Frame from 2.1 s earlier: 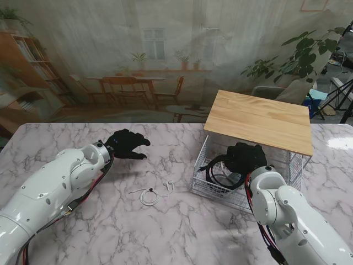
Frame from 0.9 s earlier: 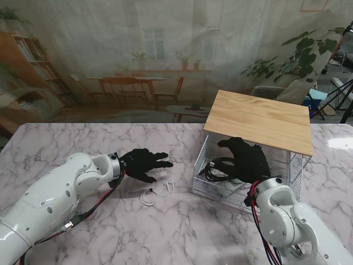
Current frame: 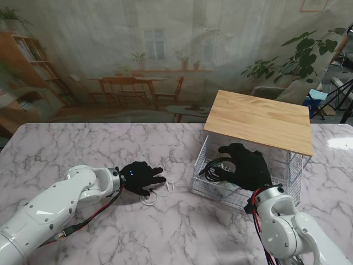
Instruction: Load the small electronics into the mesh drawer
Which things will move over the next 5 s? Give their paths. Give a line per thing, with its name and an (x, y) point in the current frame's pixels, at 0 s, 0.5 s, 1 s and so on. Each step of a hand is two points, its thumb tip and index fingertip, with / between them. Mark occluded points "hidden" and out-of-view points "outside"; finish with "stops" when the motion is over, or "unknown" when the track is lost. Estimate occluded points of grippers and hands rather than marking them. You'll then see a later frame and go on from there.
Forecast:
white wired earphones: (152, 194) (152, 194) (152, 194) (152, 194) (152, 194) (153, 195) (153, 195) (152, 198) (151, 195) (155, 179) (166, 162)
left hand: (149, 195)/(165, 181) (150, 195)/(165, 184) (145, 197)/(157, 185) (143, 204)/(155, 191) (142, 206)/(154, 196) (147, 203)/(156, 197) (151, 202)/(157, 197) (150, 203)/(155, 197) (150, 195)/(154, 189) (153, 176)/(158, 171) (165, 155)/(170, 151)
right hand: (211, 169)/(218, 150) (210, 169)/(217, 150) (210, 170)/(217, 151) (210, 170)/(217, 151) (210, 170)/(217, 151) (210, 170)/(217, 151) (211, 170)/(218, 151) (211, 169)/(218, 150) (211, 169)/(218, 150) (207, 173)/(213, 149) (196, 175)/(202, 144)

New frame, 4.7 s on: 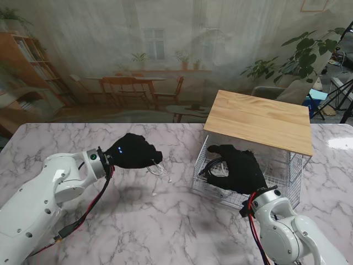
white wired earphones: (158, 171) (172, 155) (180, 147) (183, 146) (185, 143) (192, 133) (225, 130) (237, 154) (234, 169) stops
left hand: (156, 163)/(161, 159) (171, 149)/(177, 144) (180, 142)/(187, 139) (183, 141)/(190, 141) (183, 139)/(190, 133) (166, 133)/(174, 113) (141, 140)/(143, 126) (137, 148)/(140, 135) (137, 151)/(140, 136) (136, 151)/(138, 136) (133, 153)/(136, 138)
right hand: (204, 178)/(207, 149) (189, 173)/(197, 140) (180, 166)/(191, 139) (177, 157)/(189, 142) (182, 146)/(191, 139) (194, 135)/(202, 127) (226, 135)/(235, 125) (237, 158)/(243, 148) (235, 169)/(245, 153) (223, 178)/(234, 155) (214, 195)/(223, 175)

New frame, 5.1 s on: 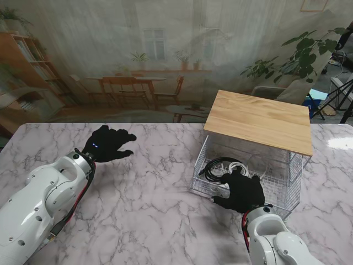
coiled black cable: (221, 169) (221, 169) (221, 169) (223, 168) (225, 165) (226, 162) (227, 155) (229, 149) (230, 144) stops
white wired earphones: (237, 171) (237, 171) (237, 170) (239, 168) (240, 165) (241, 162) (243, 155) (244, 149) (245, 145) stops
white wire mesh drawer: (247, 177) (247, 177) (247, 177) (249, 174) (251, 172) (252, 168) (253, 161) (254, 155) (255, 151) stops
left hand: (133, 153)/(136, 139) (133, 154)/(136, 139) (132, 156)/(135, 141) (132, 157)/(135, 143) (133, 158)/(135, 144) (133, 159)/(136, 145) (134, 160)/(137, 146) stops
right hand: (212, 199)/(221, 179) (219, 198)/(220, 181) (222, 194)/(221, 181) (226, 189)/(224, 179) (228, 185)/(225, 176) (228, 181)/(226, 172) (229, 172)/(227, 163) (231, 164)/(227, 156) (233, 159)/(228, 150) (234, 159)/(229, 148) (231, 170)/(232, 151)

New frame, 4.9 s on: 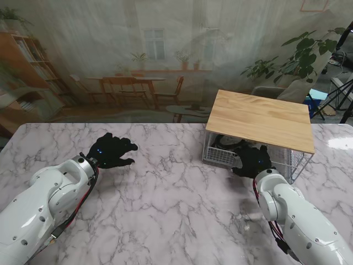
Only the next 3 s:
left hand: (135, 162)/(137, 149) (134, 162)/(137, 149) (134, 162)/(137, 149) (134, 163)/(137, 149) (134, 163)/(137, 149) (134, 161)/(137, 147) (142, 150)/(144, 135)
right hand: (232, 169)/(234, 150) (227, 173)/(226, 152) (234, 165)/(228, 153) (237, 160)/(230, 151) (228, 167)/(229, 148) (221, 170)/(223, 148) (197, 170)/(200, 148)

